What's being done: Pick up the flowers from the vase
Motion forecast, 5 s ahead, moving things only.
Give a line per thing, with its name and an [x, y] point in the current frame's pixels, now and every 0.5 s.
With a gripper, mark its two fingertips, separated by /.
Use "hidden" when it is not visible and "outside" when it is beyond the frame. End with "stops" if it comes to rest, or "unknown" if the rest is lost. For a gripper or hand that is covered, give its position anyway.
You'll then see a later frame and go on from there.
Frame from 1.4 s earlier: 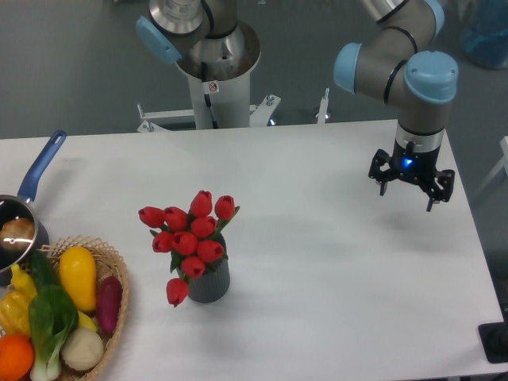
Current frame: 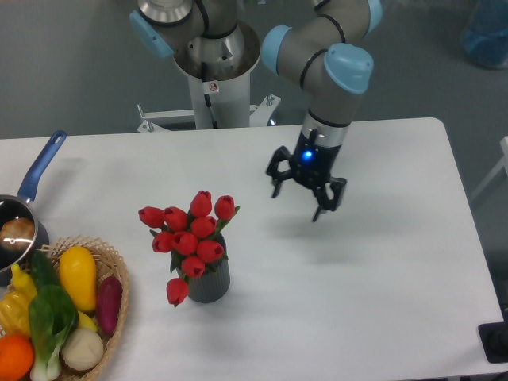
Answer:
bouquet of red tulips: [191, 242] [191, 242] [191, 242] [193, 243] [199, 247] [196, 234] [185, 197] [234, 171] [314, 156] [393, 145] [429, 167]
gripper: [310, 216]/[273, 195] [260, 230]/[223, 200] [229, 243]/[195, 207] [216, 250]/[190, 222] [212, 240]/[212, 240] [211, 230]/[211, 230] [196, 190]/[196, 190] [197, 159]/[197, 159] [278, 138]/[278, 138] [392, 142]/[392, 142] [424, 157]/[424, 157]

